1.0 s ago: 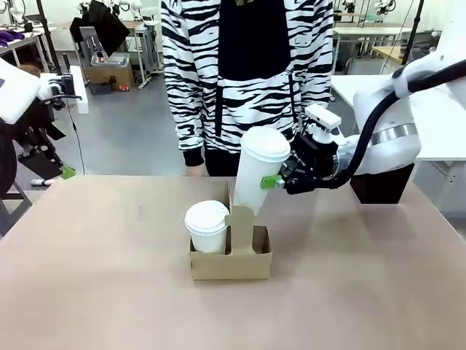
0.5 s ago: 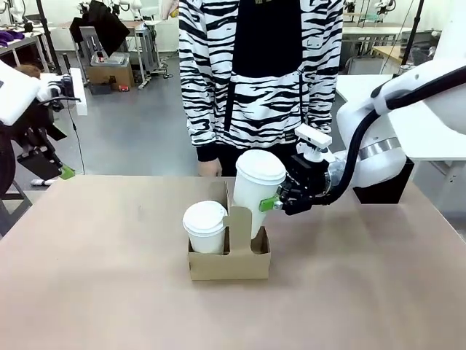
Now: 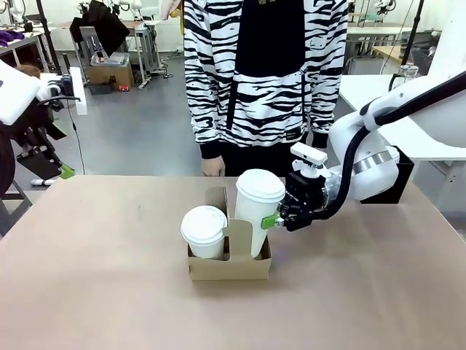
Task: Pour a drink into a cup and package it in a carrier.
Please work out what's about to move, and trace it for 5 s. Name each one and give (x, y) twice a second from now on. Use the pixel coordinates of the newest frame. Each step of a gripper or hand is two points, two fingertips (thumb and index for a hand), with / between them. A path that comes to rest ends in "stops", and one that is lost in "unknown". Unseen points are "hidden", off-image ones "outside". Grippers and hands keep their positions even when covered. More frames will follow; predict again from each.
white lidded paper cup: (256, 212) (254, 220) (254, 225) (255, 230) (252, 233) (253, 233) (253, 233) (253, 233) (253, 233) (253, 233) (253, 224)
white lidded paper cup: (207, 239) (208, 236) (208, 236) (208, 236) (208, 236) (208, 236) (208, 236) (208, 236) (208, 236) (208, 236) (206, 227)
brown cardboard cup carrier: (229, 244) (229, 241) (229, 241) (230, 241) (230, 241) (230, 241) (230, 241) (230, 241) (230, 241) (230, 241) (228, 232)
hand on the left: (223, 175)/(218, 182) (219, 174)/(214, 180) (220, 175)/(215, 181) (219, 175)/(214, 181) (220, 175)/(214, 182) (222, 174)/(217, 180) (225, 169)/(220, 175) (228, 164)/(223, 169) (228, 151)/(224, 157) (231, 184)/(218, 191) (234, 191)/(224, 196)
hand on the right: outside (312, 171)/(315, 176) (311, 170)/(315, 175) (309, 170)/(312, 176) (307, 169)/(309, 175) (306, 171)/(307, 176) (305, 172)/(307, 177) (305, 173)/(307, 178) (304, 175)/(306, 179) (302, 174)/(305, 179) (300, 170)/(299, 174)
robot's right gripper: (240, 204)/(262, 222) (240, 212)/(258, 230) (240, 220)/(258, 237) (241, 221)/(261, 242) (254, 216)/(273, 238) (306, 204)/(321, 220) (373, 206)/(372, 208) (400, 214)/(391, 214) stops

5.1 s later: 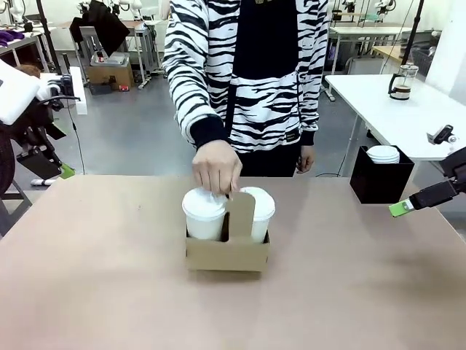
white lidded paper cup: (253, 222) (265, 186) (276, 150) (312, 117) (345, 96) (369, 88) (396, 87) (423, 85) stops
white lidded paper cup: (205, 225) (226, 191) (246, 158) (300, 123) (345, 101) (380, 91) (393, 89) (406, 87) stops
brown cardboard cup carrier: (228, 230) (244, 195) (261, 160) (306, 124) (342, 103) (373, 93) (395, 90) (416, 87) stops
hand on the left: (234, 190)/(225, 194) (249, 153)/(240, 160) (264, 117)/(256, 126) (315, 86)/(309, 93) (355, 69)/(350, 74) (388, 62)/(384, 67) (410, 60)/(405, 63) (431, 58)/(425, 60) (438, 56)/(443, 53) (325, 135)/(332, 137) (315, 139)/(321, 142)
hand on the right: (300, 168)/(298, 173) (296, 156)/(294, 161) (291, 144)/(290, 149) outside outside outside outside outside outside outside outside

